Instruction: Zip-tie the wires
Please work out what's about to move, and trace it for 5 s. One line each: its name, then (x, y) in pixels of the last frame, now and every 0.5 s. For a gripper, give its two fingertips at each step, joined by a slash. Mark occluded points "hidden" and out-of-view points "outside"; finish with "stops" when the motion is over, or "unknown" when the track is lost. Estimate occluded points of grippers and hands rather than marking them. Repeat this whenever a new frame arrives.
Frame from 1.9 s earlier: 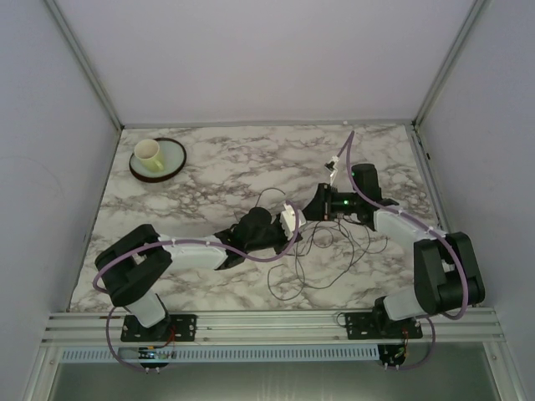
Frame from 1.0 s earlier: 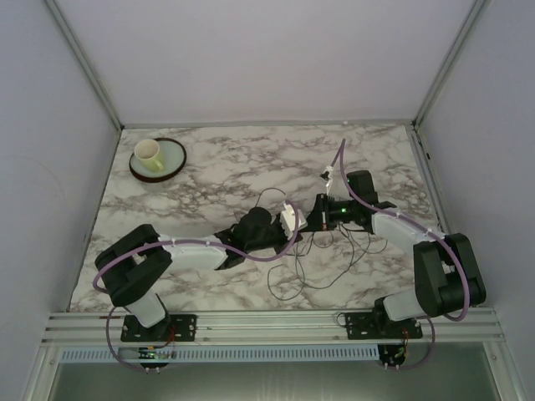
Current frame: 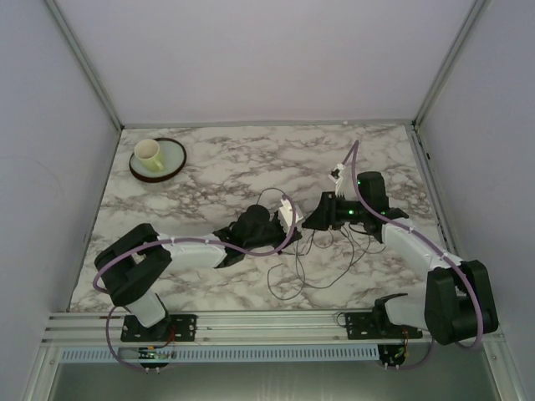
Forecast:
robot's left gripper: (302, 236)/(302, 236) (302, 236)/(302, 236) (302, 236)/(302, 236) (297, 232)/(303, 243) (279, 209)/(288, 215) (298, 213)/(303, 211) (295, 224)/(302, 222) (297, 227)/(302, 225) (301, 221)/(306, 219) stops

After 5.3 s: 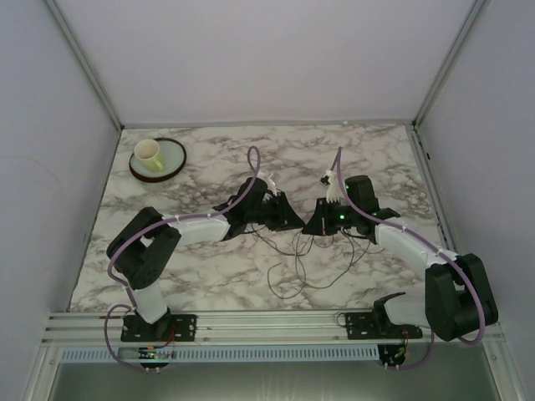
robot's left gripper: (302, 226)/(305, 225) (305, 225)/(305, 225) (302, 214)/(302, 214) (294, 208)/(298, 206) (300, 222)/(305, 219) (302, 223)/(307, 220) (303, 226)/(306, 224) (304, 226)/(306, 225) (305, 224)/(307, 223) (306, 222)/(306, 222) (302, 208)/(302, 208)

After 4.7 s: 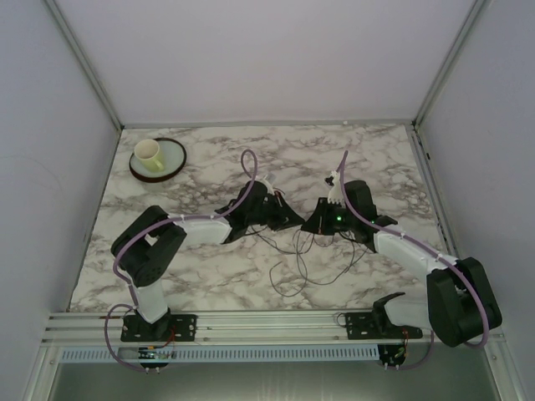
white zip tie: (299, 237) (295, 233) (295, 234) (295, 234) (295, 234) (295, 234) (295, 233) (296, 231) (295, 228) stops
robot's left gripper: (304, 220)/(304, 220) (298, 193)/(298, 193) (289, 209)/(296, 205) (295, 219)/(301, 215) (303, 220)/(305, 218) (304, 220)/(304, 220) (300, 216)/(300, 216) (299, 214)/(299, 214) (294, 206)/(294, 206) (291, 202)/(295, 200) (291, 216)/(299, 211)

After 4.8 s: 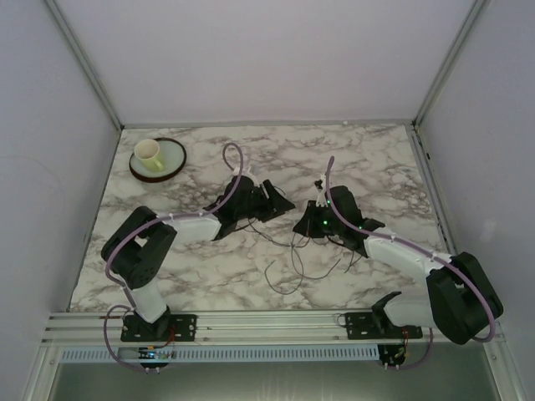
bundle of thin dark wires: (303, 241) (303, 241) (303, 241) (301, 237) (300, 236) (300, 237) (301, 237) (303, 232) (307, 227) stops
white zip tie: (295, 225) (295, 225) (294, 221) (291, 213) (289, 208) (288, 208) (291, 209) (296, 202) (302, 199) stops
robot's left gripper: (286, 211)/(294, 206) (300, 218)/(301, 218) (295, 212)/(295, 212) (288, 192)/(288, 192) (287, 182)/(287, 182) (284, 181)/(284, 181) (268, 181)/(283, 175) (282, 187)/(293, 195) (291, 205)/(302, 221) (300, 219)/(310, 237) (300, 229)/(301, 231)
robot's right gripper: (294, 229)/(295, 229) (294, 229)/(295, 229) (293, 227)/(295, 227) (291, 225)/(292, 225) (289, 229)/(291, 229) (290, 230)/(291, 230) (292, 234)/(293, 234) (297, 223)/(298, 223) (305, 217)/(306, 217) stops

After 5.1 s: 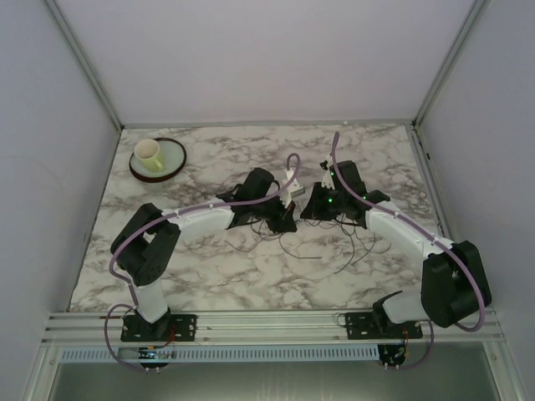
bundle of thin dark wires: (304, 226) (298, 226) (295, 230) (293, 231) (292, 230) (292, 229) (293, 226) (298, 227) stops
white zip tie: (298, 196) (290, 197) (287, 200) (285, 200) (284, 199) (285, 198) (287, 193) (284, 188) (287, 190) stops
robot's left gripper: (297, 229)/(297, 229) (285, 227)/(286, 228) (275, 224)/(283, 237) (264, 194)/(279, 201) (269, 198)/(283, 196) (288, 201)/(293, 201) (290, 200)/(290, 200) (287, 201)/(287, 201) (290, 204)/(290, 204) stops
robot's right gripper: (302, 216)/(303, 216) (292, 216)/(293, 217) (288, 225)/(290, 225) (287, 222)/(288, 222) (284, 221)/(286, 221) (284, 219)/(286, 219) (288, 215)/(293, 214) (302, 235)/(312, 226) (297, 238)/(302, 229) (292, 229)/(295, 222) (292, 230)/(293, 225)

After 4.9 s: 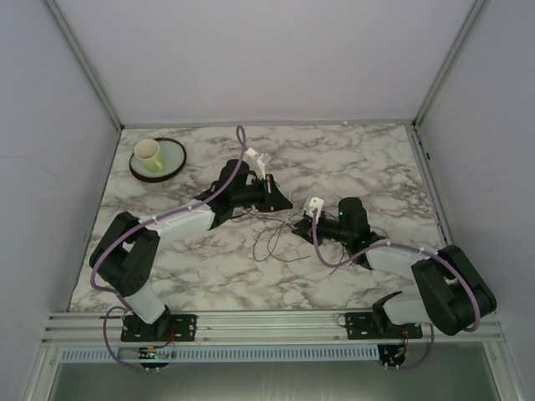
bundle of thin dark wires: (298, 228) (298, 228) (295, 226) (290, 223) (284, 217) (281, 212) (279, 209) stops
white zip tie: (290, 191) (290, 191) (285, 189) (275, 183) (264, 174) (256, 166) (250, 155) (248, 151) (246, 147) stops
robot's left gripper: (292, 205)/(292, 205) (293, 205)/(293, 205) (292, 205)/(292, 205) (280, 194)/(280, 194) (268, 188)/(268, 188) (261, 177)/(261, 177) (256, 170)/(256, 170) (252, 164)/(252, 164) (251, 159)/(251, 159) (253, 161)/(253, 161) (254, 163)/(254, 163)
robot's right gripper: (292, 230)/(294, 225) (292, 231)/(293, 228) (293, 229)/(293, 229) (299, 228)/(299, 227) (306, 229)/(306, 228) (311, 231)/(311, 231) (314, 230)/(315, 230) (318, 231)/(318, 231) (320, 230)/(320, 229) (315, 219)/(322, 213) (296, 191)/(299, 187)

